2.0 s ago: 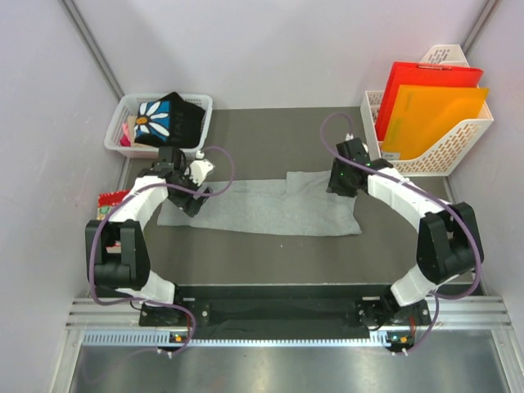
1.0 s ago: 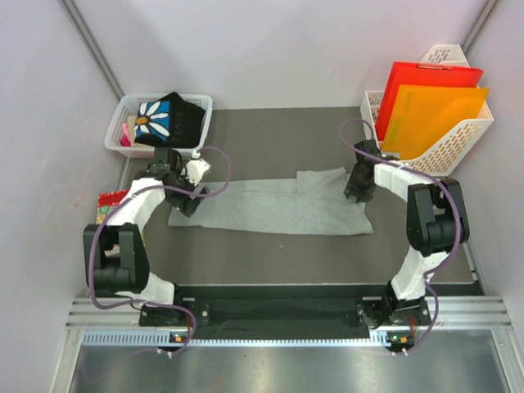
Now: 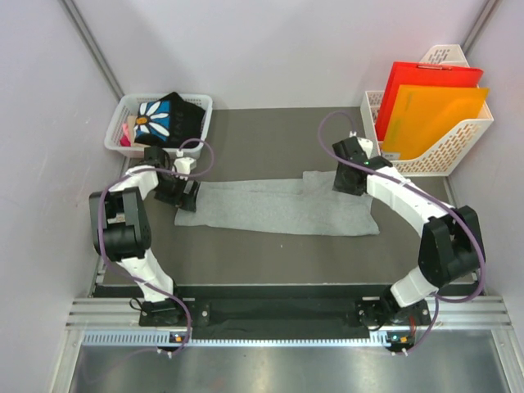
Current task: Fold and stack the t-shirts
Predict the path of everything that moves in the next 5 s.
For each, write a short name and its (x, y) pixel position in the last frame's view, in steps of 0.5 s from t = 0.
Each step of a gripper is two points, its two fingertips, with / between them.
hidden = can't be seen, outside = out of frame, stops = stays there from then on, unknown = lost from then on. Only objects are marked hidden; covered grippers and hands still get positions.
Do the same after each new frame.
grey t-shirt: (286, 205) (285, 205) (280, 205) (263, 206) (279, 207) (283, 207) stops
robot's left gripper: (175, 203)/(195, 210) (181, 203)/(189, 205) (181, 205)/(181, 205) (165, 193)/(165, 193) (220, 190)/(220, 190) (240, 203)/(240, 203) (249, 198)/(265, 213) (237, 185)/(255, 200) (231, 223)/(247, 237) (217, 176)/(235, 188) (168, 161)/(194, 165)
robot's right gripper: (341, 188)/(350, 190) (334, 194)/(341, 195) (333, 196)/(339, 197) (334, 202)/(339, 202) (337, 206)/(342, 206) (341, 207)/(346, 208) (342, 207)/(347, 208) (342, 207)/(347, 208) (341, 207)/(346, 208) (320, 190)/(325, 191) (248, 204)/(253, 204)

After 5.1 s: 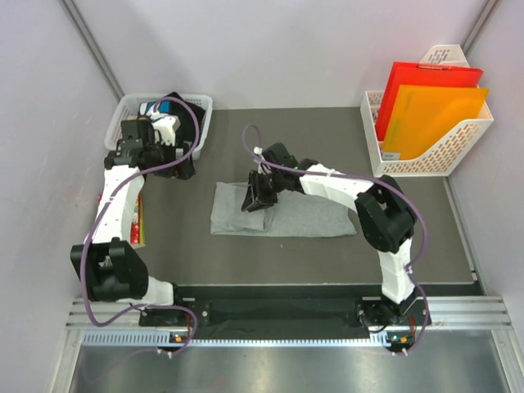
grey t-shirt: (285, 207) (285, 207) (285, 207) (285, 207) (285, 207) (285, 207) (275, 208) (247, 207) (242, 205) (252, 204) (243, 205)
robot's left gripper: (170, 168)/(195, 172) (173, 177)/(198, 182) (178, 178)/(201, 184) (197, 190)/(219, 198) (213, 197)/(234, 202) (215, 201)/(235, 205) (224, 205)/(224, 205) (172, 202)/(172, 202) (205, 177)/(205, 177) (234, 186)/(234, 186) (177, 179)/(177, 180)
robot's right gripper: (243, 210)/(248, 210) (252, 225)/(256, 226) (254, 207)/(260, 207) (259, 201)/(264, 202) (284, 186)/(290, 187) (297, 188)/(302, 189) (300, 189)/(305, 190) (303, 193)/(309, 194) (307, 198)/(312, 199) (314, 199)/(318, 200) (312, 198)/(316, 199)

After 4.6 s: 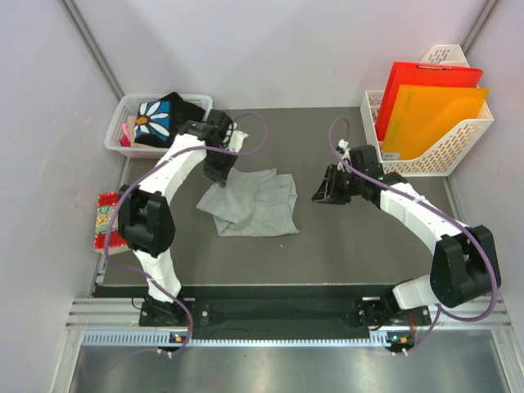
grey t-shirt: (251, 204) (240, 205) (234, 205) (246, 205) (257, 205) (262, 205) stops
robot's left gripper: (223, 185)/(223, 185) (178, 190)/(178, 190) (193, 186)/(193, 186) (224, 187)/(224, 187) (256, 188)/(256, 188) (269, 191)/(277, 199) (245, 157)/(271, 171) (188, 164)/(218, 166) (192, 172)/(220, 177) stops
robot's right gripper: (313, 199)/(318, 200) (312, 198)/(316, 200) (313, 200)/(318, 201) (315, 203)/(320, 204) (317, 205)/(321, 206) (320, 213)/(325, 214) (320, 209)/(328, 210) (275, 200)/(283, 203) (265, 201)/(276, 205) (269, 206)/(280, 209) (271, 210)/(274, 211)

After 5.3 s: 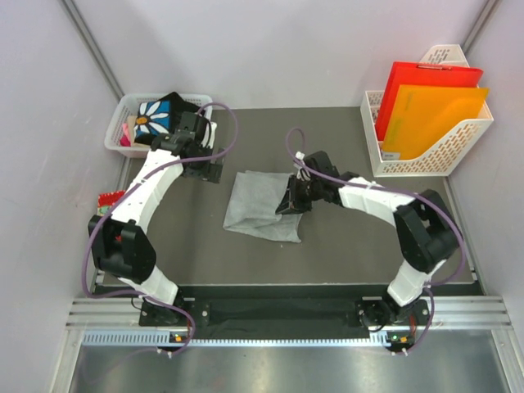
grey t-shirt: (264, 206) (269, 210) (270, 210) (270, 210) (270, 210) (270, 210) (270, 210) (270, 211) (296, 212) (346, 212) (383, 222)
robot's left gripper: (188, 175)/(216, 181) (196, 174)/(224, 181) (198, 170)/(226, 178) (180, 167)/(209, 174) (188, 169)/(216, 176) (198, 177)/(225, 186) (210, 193)/(235, 205) (231, 201)/(253, 215) (235, 204)/(257, 218) (194, 154)/(223, 169) (179, 164)/(208, 178)
robot's right gripper: (276, 213)/(277, 213) (287, 231)/(291, 232) (288, 200)/(305, 203) (265, 216)/(276, 222) (268, 211)/(281, 215) (286, 206)/(299, 212) (305, 195)/(318, 202) (290, 196)/(299, 201) (292, 205)/(293, 205) (362, 207)/(362, 207) (409, 228)/(409, 229)

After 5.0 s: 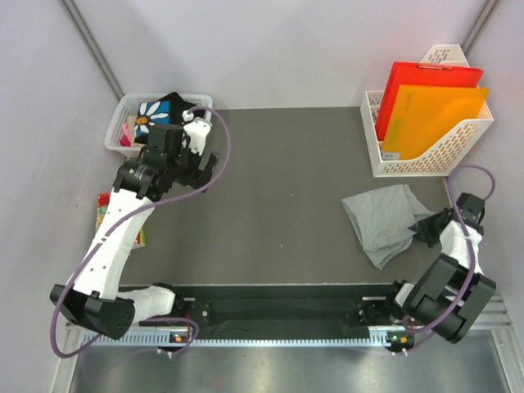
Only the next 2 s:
grey t-shirt: (386, 223) (401, 227) stops
robot's left gripper: (180, 164)/(209, 178) (182, 170)/(211, 183) (183, 173)/(211, 185) (183, 173)/(211, 184) (175, 175)/(204, 184)
robot's right gripper: (412, 231)/(413, 232) (428, 238)/(428, 239) (440, 219)/(448, 241) (371, 175)/(396, 188) (321, 156)/(347, 158)

